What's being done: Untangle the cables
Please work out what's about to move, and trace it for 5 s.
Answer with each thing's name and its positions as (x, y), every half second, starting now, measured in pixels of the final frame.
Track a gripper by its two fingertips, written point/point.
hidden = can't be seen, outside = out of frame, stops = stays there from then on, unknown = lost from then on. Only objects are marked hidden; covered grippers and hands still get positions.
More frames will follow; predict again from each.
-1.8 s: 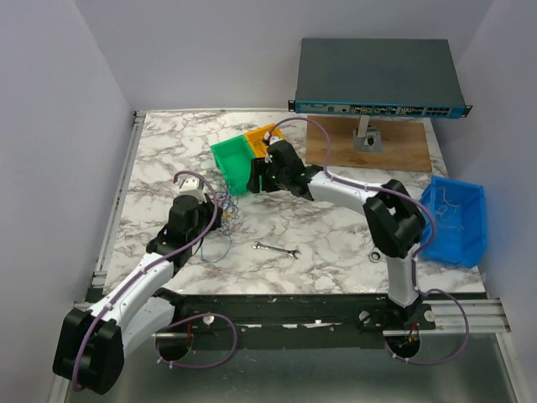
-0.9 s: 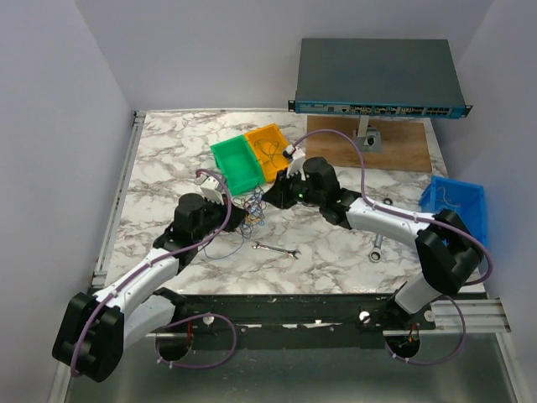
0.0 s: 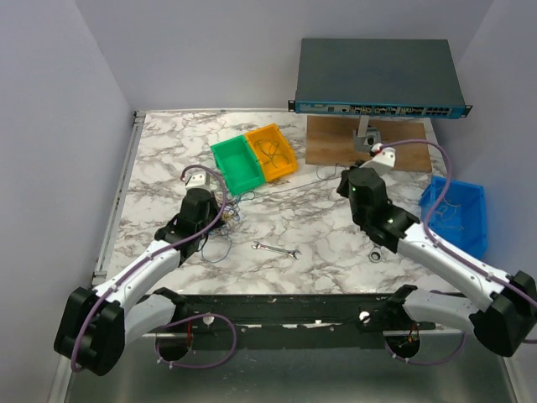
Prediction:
black cable: (281, 191) (301, 190) (295, 191) (275, 212) (266, 210) (260, 209) (256, 205) (278, 192) (316, 174) (321, 160) (281, 146)
blue cable: (229, 213) (216, 217) (217, 215) (241, 207) (238, 206) (237, 206) (235, 206) (229, 209) (222, 215) (218, 217) (218, 217)
yellow cable: (226, 216) (211, 221) (213, 221) (232, 217) (228, 214) (227, 213) (225, 214) (222, 216) (219, 218) stops
dark purple cable: (229, 212) (216, 213) (217, 212) (237, 209) (234, 208) (233, 208) (231, 208) (226, 209) (221, 211) stops
robot's left gripper: (221, 210)/(221, 210) (200, 213)/(200, 213) (206, 210)/(206, 210) (231, 206)/(231, 206) (225, 203)/(225, 203) (224, 204)/(224, 204) (222, 203)/(222, 203) (215, 208)/(215, 208) (198, 213)/(198, 213) (203, 209)/(203, 209) (204, 210)/(204, 210)
robot's right gripper: (345, 171)/(345, 171) (390, 173)/(390, 173) (375, 177)/(375, 177) (300, 217)/(318, 210) (279, 221)/(295, 210) (267, 226)/(282, 214) (258, 211)/(263, 208) (307, 179)/(307, 179) (365, 154)/(365, 154) (330, 134)/(330, 134) (282, 119)/(282, 119)

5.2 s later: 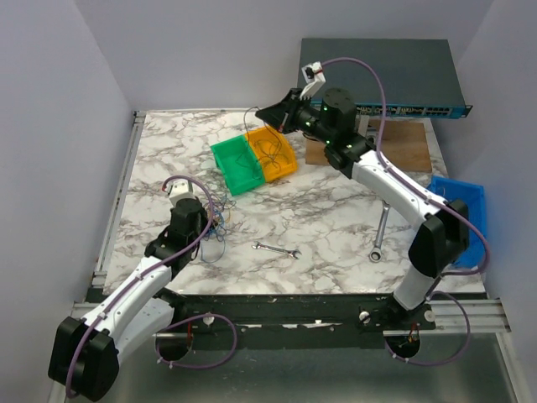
black cable: (258, 139) (231, 131) (222, 118) (220, 139) (228, 151) (236, 162) (240, 147) (244, 141) (254, 146) (267, 145) (264, 150)
robot's right gripper: (257, 114)/(257, 114) (222, 99)/(222, 99) (215, 84)/(216, 84) (213, 109)/(213, 109) (231, 138)/(231, 138) (247, 144)/(247, 144) (240, 110)/(240, 110) (245, 114)/(245, 114) (256, 123)/(256, 123) (279, 121)/(280, 121) (280, 124)/(280, 124)

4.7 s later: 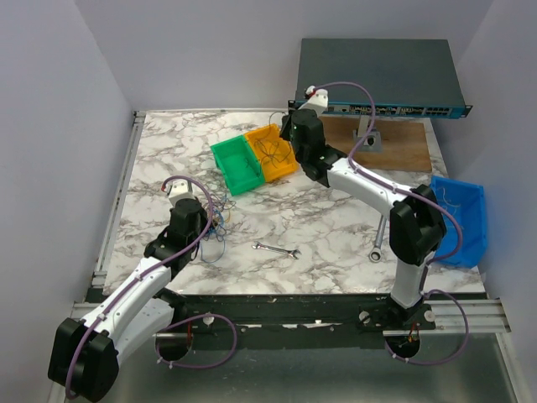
black cable: (271, 144) (261, 153) (250, 161) (243, 169) (244, 175) (251, 179) (260, 183) stops
robot's right gripper: (285, 119)/(285, 119) (271, 118)/(271, 118) (246, 117)/(247, 117) (243, 142)/(243, 142) (235, 154)/(238, 153) (231, 151)/(251, 147) (250, 179)/(274, 173) (271, 206)/(296, 200) (267, 202)/(292, 197) (269, 193)/(288, 190) (277, 191)/(277, 191)

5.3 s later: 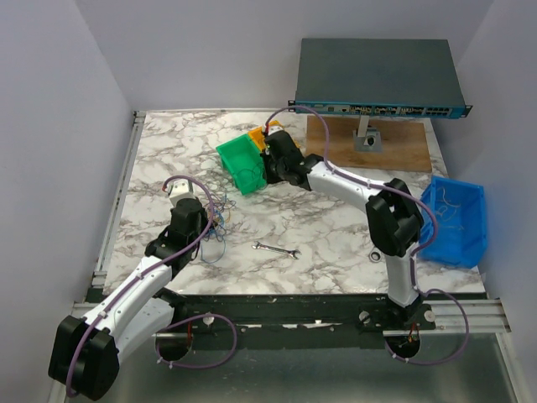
black cable: (251, 175) (244, 166) (245, 169) (250, 175) (249, 175) (243, 162) stops
blue cable: (214, 236) (214, 236) (214, 236) (214, 236) (214, 236) (215, 236) (219, 234) (230, 240) (233, 243) (236, 236) (254, 223)
blue cable: (218, 217) (218, 217) (218, 217) (218, 217) (218, 217) (220, 217) (230, 214) (251, 224) (254, 229) (254, 226) (266, 216)
yellow cable: (217, 219) (217, 219) (217, 219) (217, 219) (217, 219) (218, 219) (225, 217) (246, 228) (252, 234) (253, 228) (267, 217)
dark purple cable: (218, 212) (218, 212) (218, 212) (218, 212) (218, 212) (220, 212) (230, 211) (250, 223) (254, 228) (254, 224) (268, 214)
robot's left gripper: (205, 211)/(205, 211) (205, 211)/(205, 211) (205, 212)/(205, 212) (205, 212)/(205, 212) (207, 211)/(207, 211) (208, 210)/(208, 210) (221, 206)/(221, 206) (248, 213)/(262, 219) (221, 206)/(242, 208) (220, 206)/(240, 208) (243, 210)/(258, 214)
robot's right gripper: (265, 176)/(265, 176) (248, 167)/(248, 167) (251, 178)/(251, 178) (251, 174)/(263, 169) (258, 195)/(274, 187) (244, 194)/(258, 188) (254, 199)/(273, 189) (271, 223)/(288, 209) (253, 230)/(269, 216) (260, 224)/(261, 223) (284, 206)/(284, 206)

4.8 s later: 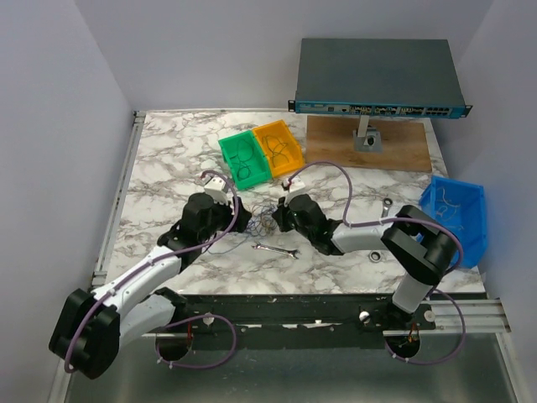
blue cable: (245, 230) (264, 216) (266, 220) (266, 219) (267, 219) (268, 220) (269, 216) (271, 209) (258, 215) (249, 196) (227, 183)
blue cable: (261, 221) (273, 211) (275, 212) (275, 212) (277, 212) (278, 212) (277, 210) (273, 207) (263, 216) (282, 206) (310, 200)
yellow cable: (263, 222) (273, 212) (275, 212) (275, 212) (276, 212) (276, 212) (264, 212) (241, 211) (228, 214) (231, 212) (233, 210)
dark purple cable: (263, 219) (274, 209) (276, 210) (276, 210) (277, 210) (278, 211) (273, 208) (263, 203) (259, 213) (265, 210) (270, 207)
robot's left gripper: (235, 210)/(251, 213) (248, 212)/(261, 216) (251, 220)/(259, 222) (250, 216)/(259, 219) (269, 227)/(274, 230) (263, 226)/(272, 231) (261, 228)/(261, 228) (245, 198)/(245, 198) (265, 183)/(265, 183) (279, 165)/(279, 165) (182, 149)/(182, 149)
robot's right gripper: (273, 214)/(273, 213) (288, 204)/(288, 204) (292, 205)/(292, 205) (293, 205)/(293, 205) (293, 205)/(293, 205) (293, 205)/(293, 205) (299, 203)/(299, 203) (318, 195)/(338, 200) (280, 215)/(298, 204) (270, 212)/(280, 208) (335, 202)/(335, 202)

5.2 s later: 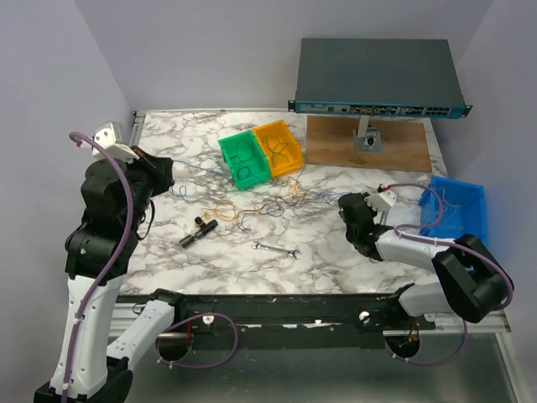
blue cable: (214, 179) (201, 200) (203, 196) (205, 192) (200, 191) (197, 189) (215, 191) (233, 183) (256, 147) (272, 129) (274, 141)
blue cable: (323, 199) (331, 216) (328, 210) (325, 204) (325, 204) (327, 206) (323, 204) stops
yellow cable: (234, 210) (230, 211) (229, 211) (229, 212) (232, 213) (242, 217) (257, 221) (267, 223) stops
dark purple cable: (273, 207) (270, 210) (269, 208) (267, 207) (270, 204) (274, 201) (283, 199) (289, 198) stops
robot's left gripper: (170, 158)/(170, 158) (154, 177)/(154, 177) (183, 169)/(183, 169) (191, 166)/(191, 166) (184, 159)/(184, 159) (151, 159)/(151, 159) (188, 161)/(188, 161) (216, 149)/(216, 149) (243, 107)/(243, 107) (266, 86)/(266, 86) (270, 114)/(270, 114)
robot's right gripper: (350, 202)/(351, 203) (358, 204)/(360, 206) (296, 203)/(319, 198) (239, 221)/(256, 203) (209, 227)/(220, 213) (278, 217)/(279, 217) (303, 205)/(327, 207) (296, 197)/(321, 193) (309, 186)/(335, 184) (317, 186)/(343, 184) (320, 187)/(346, 186)

